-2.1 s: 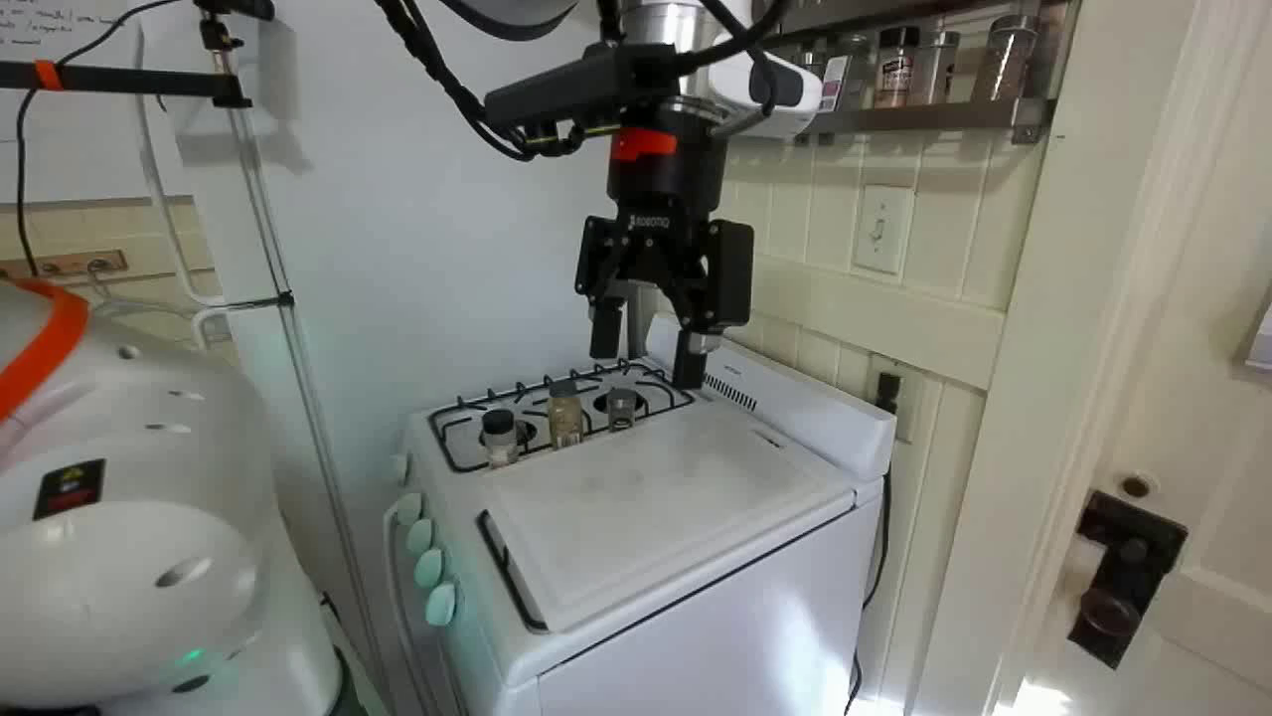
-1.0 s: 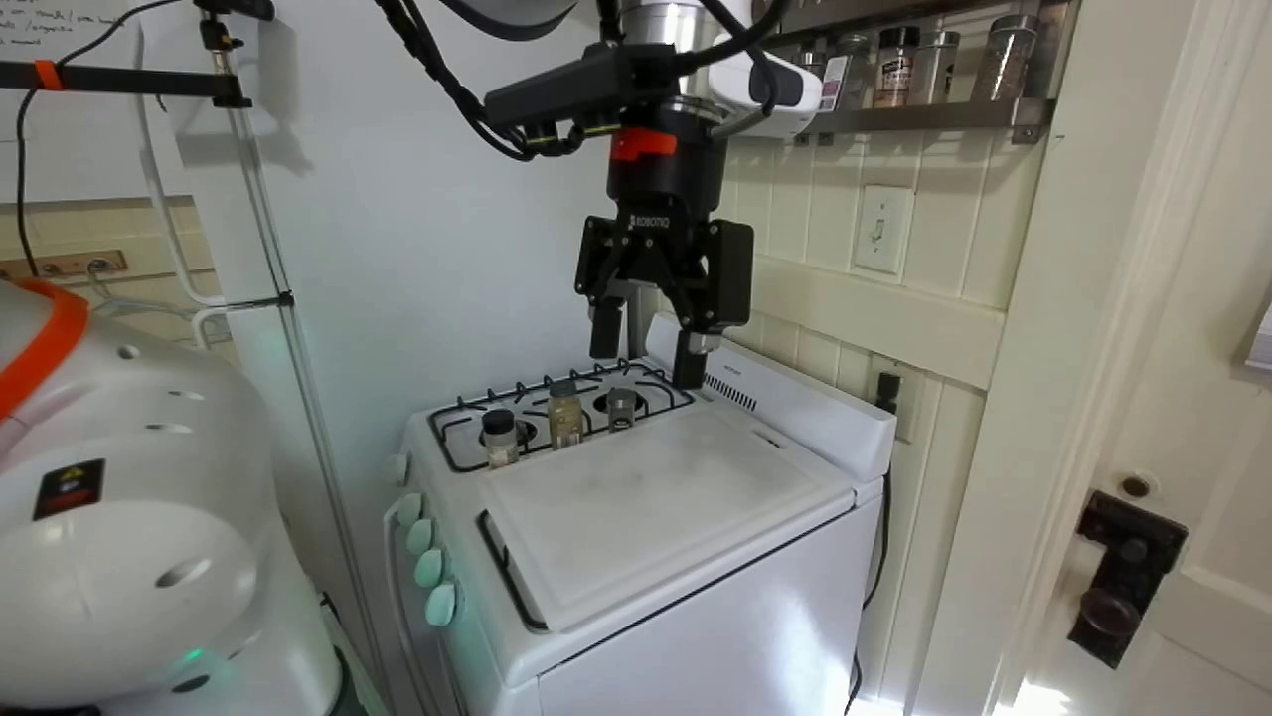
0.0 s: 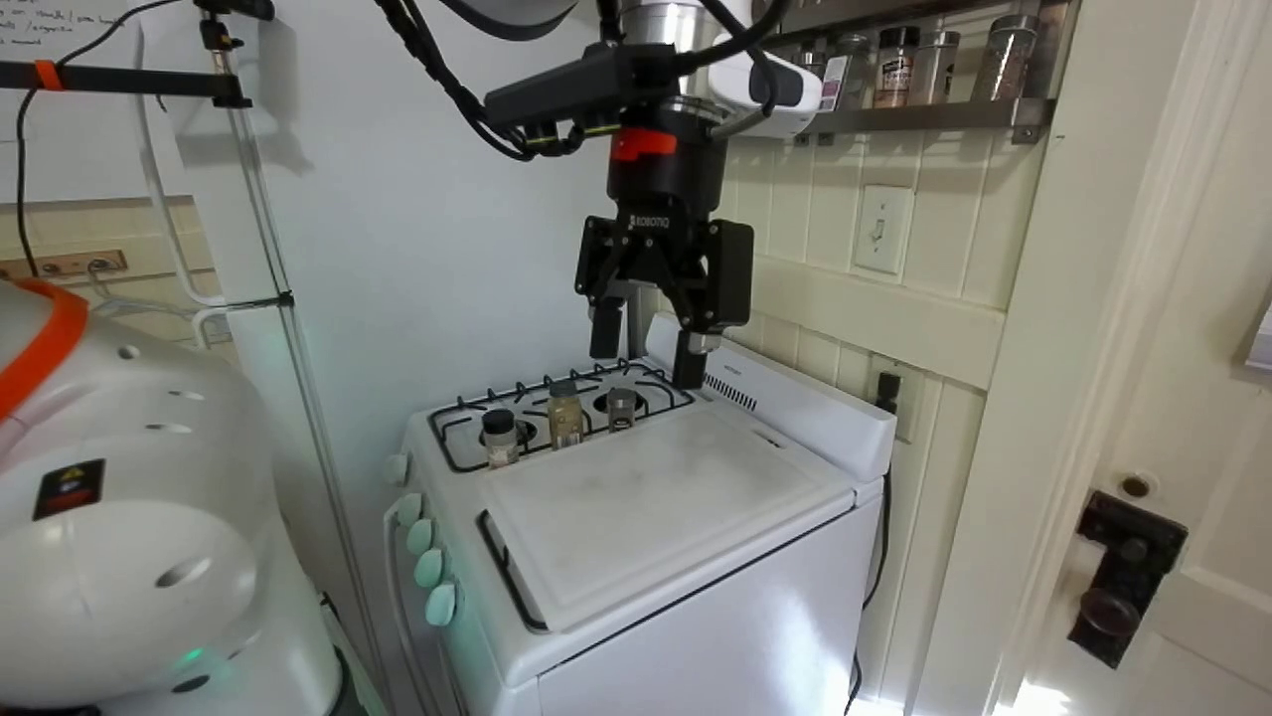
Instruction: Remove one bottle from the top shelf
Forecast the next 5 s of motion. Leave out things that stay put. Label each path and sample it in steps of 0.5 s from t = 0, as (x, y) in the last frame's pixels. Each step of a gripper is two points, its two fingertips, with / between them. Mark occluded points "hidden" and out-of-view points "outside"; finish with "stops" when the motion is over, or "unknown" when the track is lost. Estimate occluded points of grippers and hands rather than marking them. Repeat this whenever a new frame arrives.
gripper: (686, 389)/(607, 362) (686, 389)/(607, 362) (686, 389)/(607, 362) (686, 389)/(607, 362) (704, 329)/(624, 315) (733, 109)/(654, 137) outside outside outside outside outside

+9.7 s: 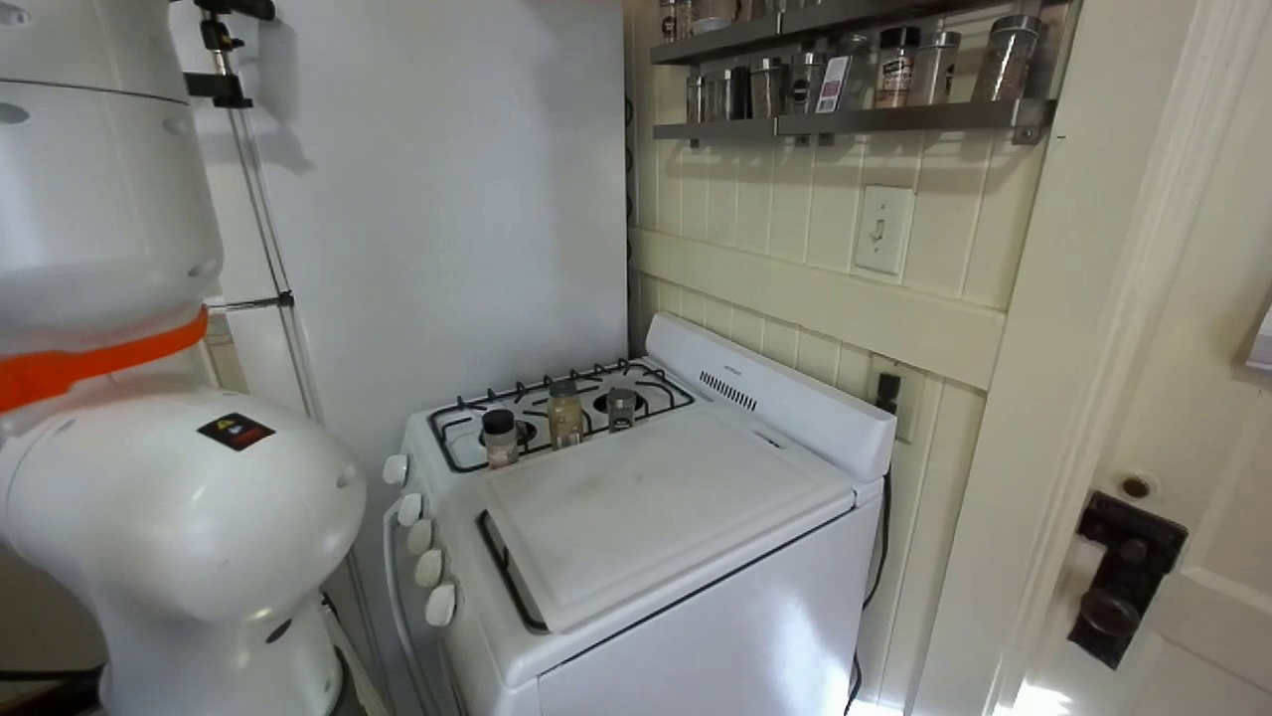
spice jar with black lid and yellow-white label: hidden hidden (632, 4) (619, 29) (616, 50) (646, 143) (698, 261) (711, 277) (725, 313) (737, 359) (742, 380)
gripper: outside outside outside (626, 5)/(627, 22) (630, 27)/(624, 40) (659, 136)/(641, 139) (712, 259)/(694, 254) (723, 273)/(704, 267) (738, 311)/(717, 304) (750, 356)/(727, 346) (758, 385)/(734, 372)

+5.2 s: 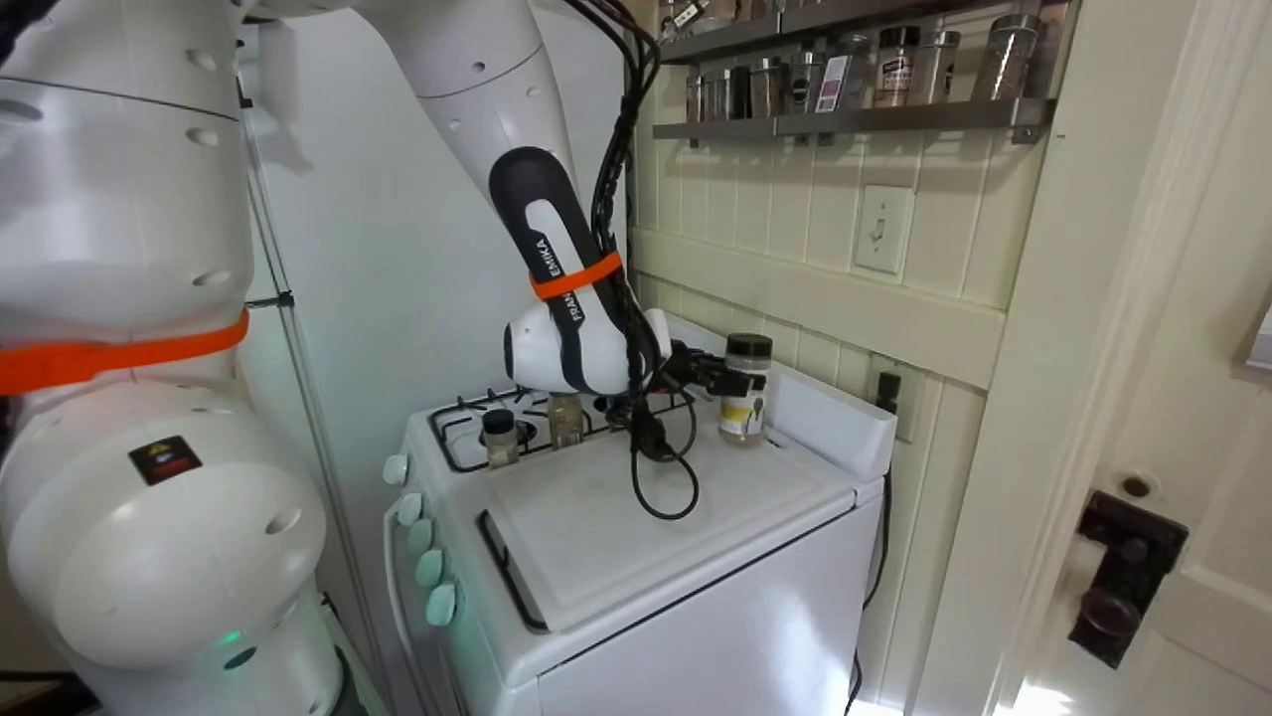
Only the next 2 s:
gripper: (760, 381)/(732, 366) (761, 380)/(728, 362) (736, 357)/(711, 338) (686, 383)/(664, 369) (652, 386)/(627, 378)

